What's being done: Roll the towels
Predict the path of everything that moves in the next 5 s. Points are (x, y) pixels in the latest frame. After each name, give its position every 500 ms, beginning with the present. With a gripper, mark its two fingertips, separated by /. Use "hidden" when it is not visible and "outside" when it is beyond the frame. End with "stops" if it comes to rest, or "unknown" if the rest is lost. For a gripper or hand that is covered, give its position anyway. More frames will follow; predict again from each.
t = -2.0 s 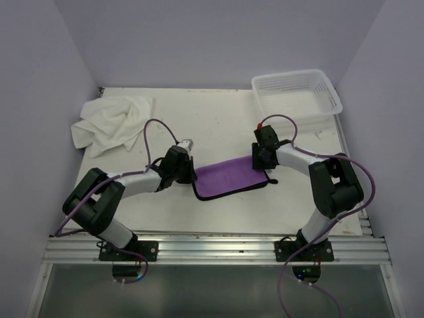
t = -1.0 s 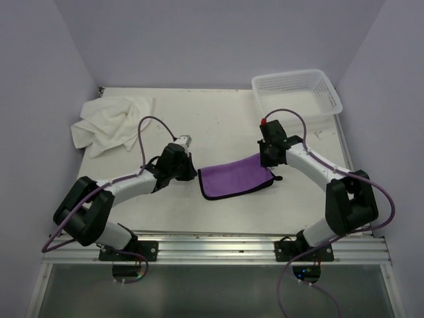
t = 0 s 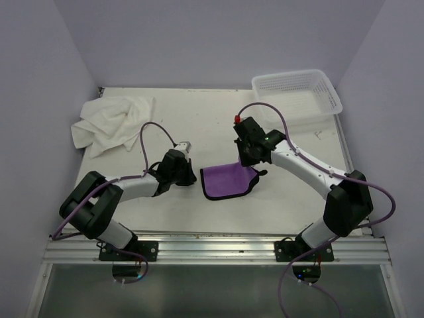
purple towel with black trim: (229, 180) (222, 182) (220, 183) stops
robot's left gripper: (195, 178)/(195, 178) (198, 178)/(198, 178) (199, 178)/(199, 178) (199, 178)/(199, 178) (199, 178)/(199, 178) (198, 179)/(198, 179) (189, 174)/(190, 174) (197, 166)/(200, 166) (206, 168)/(207, 168) (204, 176)/(205, 176) (200, 178)/(200, 178)
robot's right gripper: (245, 163)/(245, 163) (231, 166)/(231, 166) (217, 170)/(218, 170) (207, 178)/(207, 178) (203, 181)/(208, 179) (206, 173)/(210, 173) (228, 164)/(229, 164) (231, 162)/(234, 162) stops

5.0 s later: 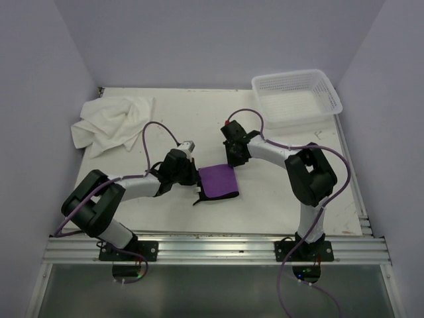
robot's left gripper: (200, 178)/(200, 178) (200, 177)/(200, 177) (200, 177)/(200, 177) (200, 177)/(200, 177) (200, 175)/(200, 175) (204, 167)/(204, 167) (214, 168)/(214, 168) (214, 173)/(214, 173) (212, 168)/(212, 168) (205, 169)/(205, 169) (202, 173)/(202, 173)
robot's right gripper: (231, 165)/(234, 165) (235, 159)/(237, 158) (233, 184)/(233, 184) (234, 191)/(234, 191) (232, 182)/(236, 181) (233, 187)/(243, 186) (236, 192)/(245, 192) (237, 190)/(244, 190) (225, 168)/(225, 168) (219, 172)/(219, 172) (219, 170)/(219, 170)

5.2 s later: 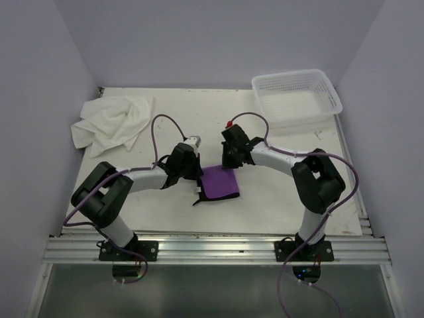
robot's left gripper: (202, 173)/(202, 173) (202, 173)/(202, 173) (202, 173)/(202, 173) (202, 173)/(202, 173) (201, 174)/(201, 174) (201, 174)/(201, 174) (200, 175)/(200, 175) (200, 175)/(200, 175) (200, 175)/(200, 175) (201, 171)/(204, 171) (212, 167)/(220, 167)
robot's right gripper: (223, 167)/(223, 167) (227, 167)/(227, 167) (227, 167)/(227, 167) (227, 160)/(233, 160) (234, 178)/(244, 179) (230, 186)/(242, 188) (230, 189)/(239, 191) (231, 190)/(236, 192) (233, 193)/(234, 193) (237, 195)/(238, 195) (240, 190)/(241, 190)

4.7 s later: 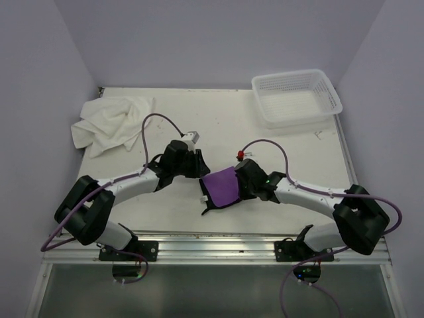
purple towel with black trim: (221, 188) (222, 186) (222, 187) (222, 187) (222, 187) (222, 187) (223, 186) (223, 188) (223, 194) stops
robot's left gripper: (204, 170)/(209, 171) (217, 164)/(229, 163) (226, 169)/(239, 168) (227, 169)/(241, 168) (229, 170)/(244, 170) (231, 170)/(243, 171) (232, 169)/(239, 170) (233, 169)/(236, 170) (231, 176)/(231, 176) stops

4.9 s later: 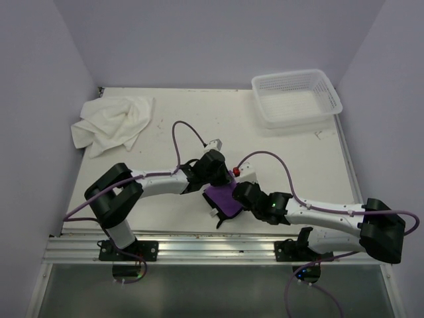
purple towel with black trim: (225, 196) (225, 195) (225, 192) (219, 197) (215, 200) (212, 200) (209, 200) (207, 201) (206, 201) (204, 202) (203, 202)
robot's left gripper: (231, 178)/(231, 178) (233, 177)/(233, 177) (235, 176)/(235, 176) (231, 184)/(231, 184) (225, 189)/(225, 189) (222, 192)/(222, 192) (218, 194)/(218, 194) (214, 187)/(214, 187) stops
robot's right gripper: (244, 195)/(245, 195) (242, 198)/(243, 197) (238, 200)/(239, 200) (233, 207)/(234, 207) (228, 213)/(228, 213) (224, 216)/(224, 216) (221, 223)/(222, 220) (220, 234)/(225, 226) (229, 204)/(239, 199) (221, 199)/(228, 199) (218, 206)/(226, 206)

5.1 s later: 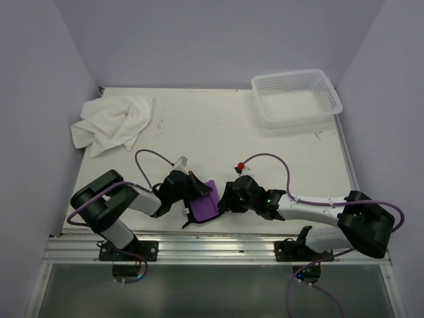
purple towel with black trim: (203, 202) (201, 203) (200, 203) (200, 203) (205, 202) (210, 202) stops
robot's left gripper: (211, 188)/(211, 188) (210, 189)/(210, 189) (209, 189)/(209, 189) (209, 190)/(209, 190) (201, 183)/(208, 179) (210, 170)/(220, 166) (217, 171)/(229, 168) (216, 177)/(230, 175) (220, 180)/(234, 179) (220, 183)/(235, 183) (217, 181)/(232, 182)
robot's right gripper: (218, 206)/(226, 206) (216, 209)/(224, 209) (213, 212)/(217, 212) (214, 212)/(216, 212) (226, 210)/(228, 210) (232, 208)/(234, 208) (231, 205)/(233, 205) stops

